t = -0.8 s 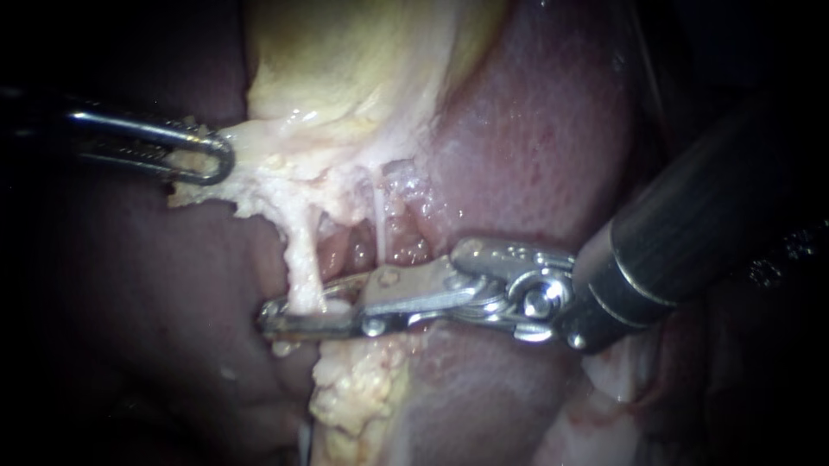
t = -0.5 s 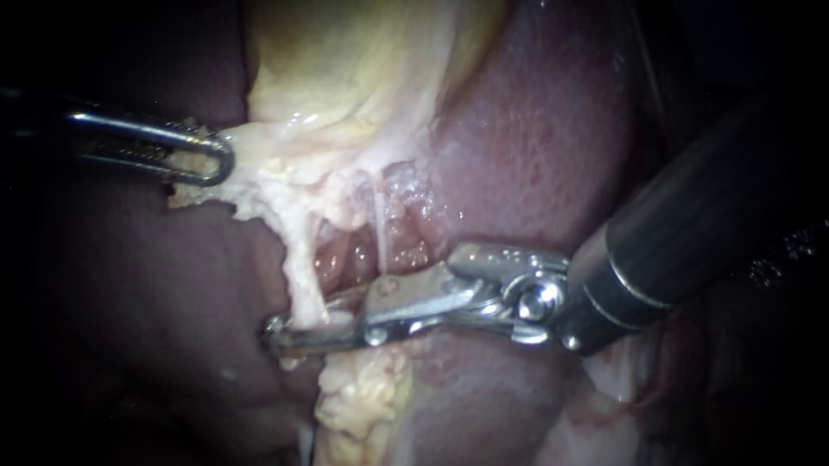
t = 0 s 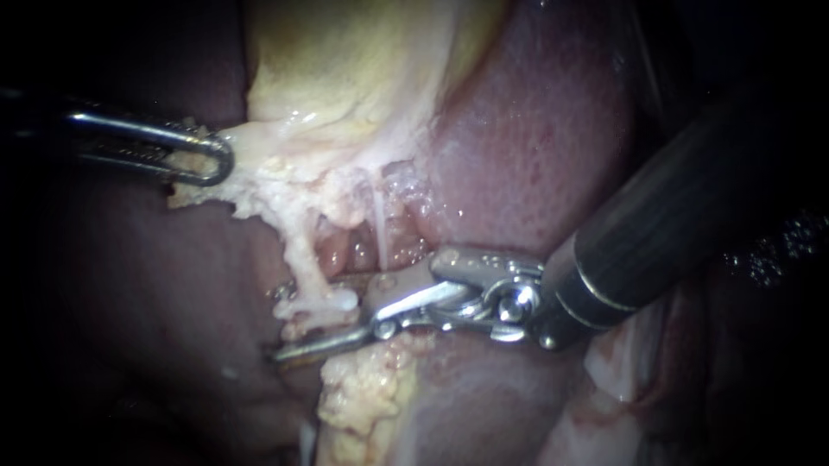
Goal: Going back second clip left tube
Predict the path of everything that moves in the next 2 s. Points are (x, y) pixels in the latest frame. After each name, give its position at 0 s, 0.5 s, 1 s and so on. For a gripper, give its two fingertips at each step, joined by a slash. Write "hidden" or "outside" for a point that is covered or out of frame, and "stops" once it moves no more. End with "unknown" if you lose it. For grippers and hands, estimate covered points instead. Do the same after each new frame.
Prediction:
right gripper: (273, 294)/(271, 356) (286, 260)/(290, 322) (365, 250)/(367, 319) (444, 240)/(444, 315) (491, 234)/(490, 313)

